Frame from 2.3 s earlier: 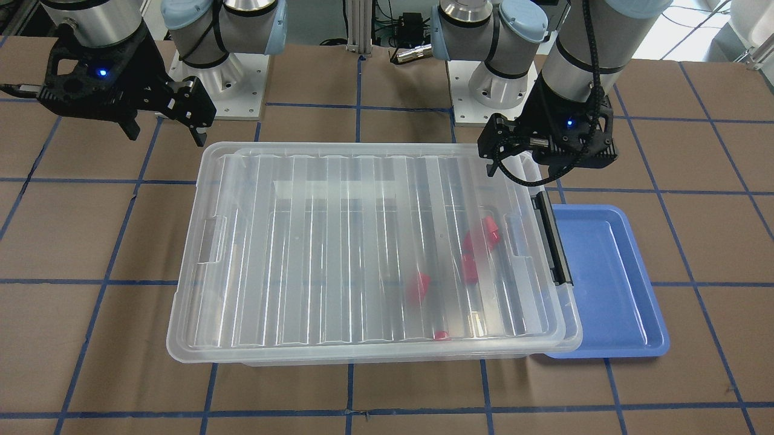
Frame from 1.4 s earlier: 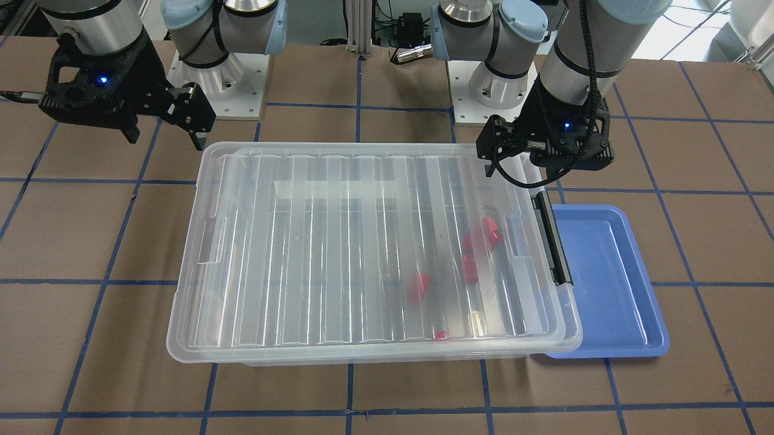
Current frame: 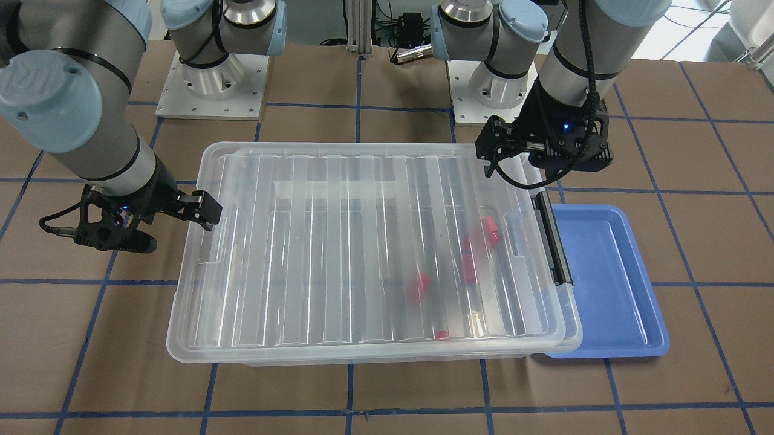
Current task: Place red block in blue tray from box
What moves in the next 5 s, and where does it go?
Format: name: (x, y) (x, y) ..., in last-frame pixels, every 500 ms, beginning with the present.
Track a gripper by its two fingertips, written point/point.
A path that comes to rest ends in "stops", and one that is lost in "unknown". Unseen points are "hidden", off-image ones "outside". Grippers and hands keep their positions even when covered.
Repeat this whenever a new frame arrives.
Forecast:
clear plastic box lid: (366, 247) (366, 247) (366, 247) (366, 247) (366, 247) (362, 247) (351, 247) (320, 247) (292, 247) (279, 246) (255, 245)
robot's left gripper: (544, 179)/(489, 175) (544, 179)/(489, 175) (544, 179)/(489, 175) (544, 180)/(489, 176) (547, 180)/(492, 176) (550, 178)/(494, 174) (549, 178)/(493, 174) (549, 176)/(493, 171) (543, 184)/(488, 180) (535, 195)/(482, 191) (516, 242)/(465, 238)
robot's right gripper: (204, 223)/(148, 216) (193, 236)/(136, 232) (190, 238)/(134, 234) (193, 238)/(137, 235) (195, 239)/(140, 236) (192, 241)/(137, 239) (179, 242)/(122, 240) (143, 243)/(85, 239) (110, 242)/(51, 239) (86, 241)/(26, 238) (69, 239)/(8, 239)

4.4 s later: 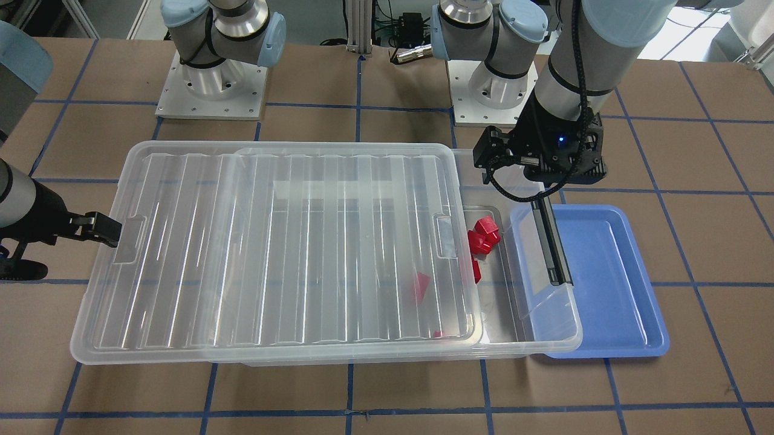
clear plastic box lid: (285, 247) (262, 246) (249, 245) (244, 245) (240, 245) stops
red block: (469, 271) (469, 271) (469, 271) (469, 271) (469, 271) (469, 271) (470, 271) (471, 271) (473, 271) (502, 258) (537, 243)
robot's left gripper: (539, 189)/(485, 185) (522, 229)/(471, 225) (505, 263)/(457, 259) (501, 273)/(454, 269) (498, 276)/(453, 274) (495, 283)/(451, 280) (489, 282)/(448, 281) (480, 285)/(450, 285) (477, 287)/(461, 287) (492, 268)/(474, 269) (538, 248)/(519, 249)
robot's right gripper: (92, 241)/(32, 239) (73, 240)/(12, 239) (63, 239)/(1, 238) (51, 240)/outside (48, 239)/outside (39, 234)/outside (9, 204)/outside (13, 177)/outside (39, 179)/outside (41, 182)/outside (41, 189)/outside

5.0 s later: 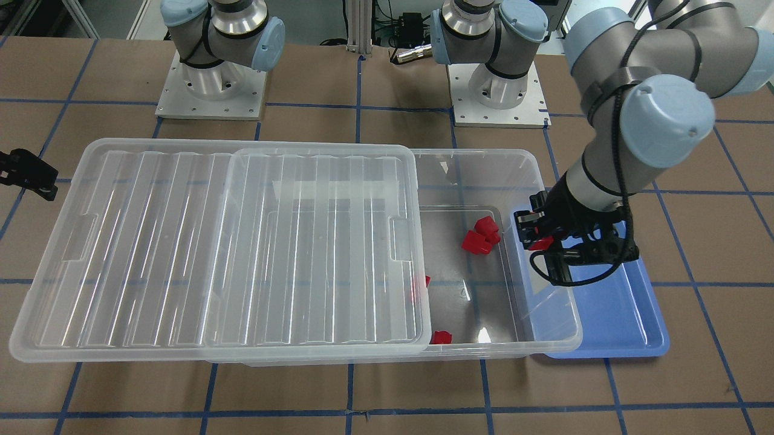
clear plastic box lid: (235, 245) (235, 245) (235, 245) (239, 246) (246, 246) (254, 246) (282, 247) (314, 247) (346, 247) (359, 247) (366, 247)
red block: (541, 242) (610, 249) (606, 260) (597, 266) (591, 269) (584, 271) stops
robot's left gripper: (545, 247)/(526, 248) (614, 257)/(597, 256) (604, 279)/(589, 277) (615, 278)/(586, 276) (647, 242)/(600, 239) (607, 189)/(549, 186) (575, 162)/(515, 156) (575, 163)/(516, 157) (571, 169)/(513, 163) (570, 165)/(511, 159) (570, 161)/(512, 155)
robot's right gripper: (40, 190)/outside (19, 201)/outside (5, 227)/outside (18, 240)/outside (33, 238)/outside (50, 240)/outside (74, 243)/(18, 232) (112, 248)/(56, 234) (151, 250)/(96, 235) (170, 249)/(115, 235) (174, 248)/(119, 235)

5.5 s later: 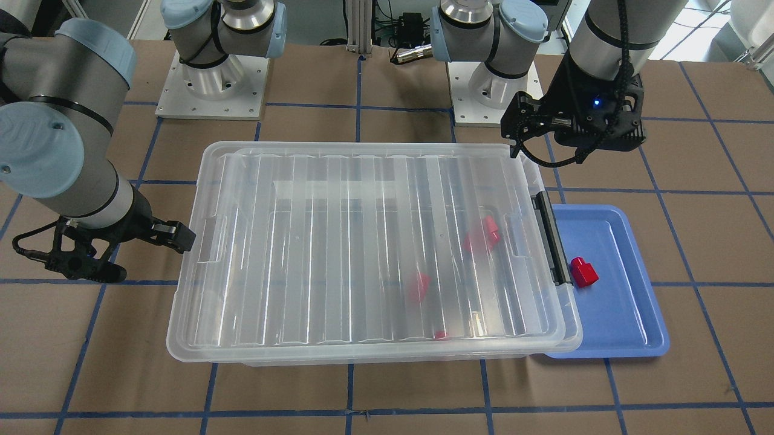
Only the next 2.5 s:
robot's right gripper: (174, 248)/(119, 235) (176, 248)/(121, 234) (163, 233)/(105, 219) (153, 187)/(91, 171) (193, 151)/(131, 141) (199, 140)/(137, 132)

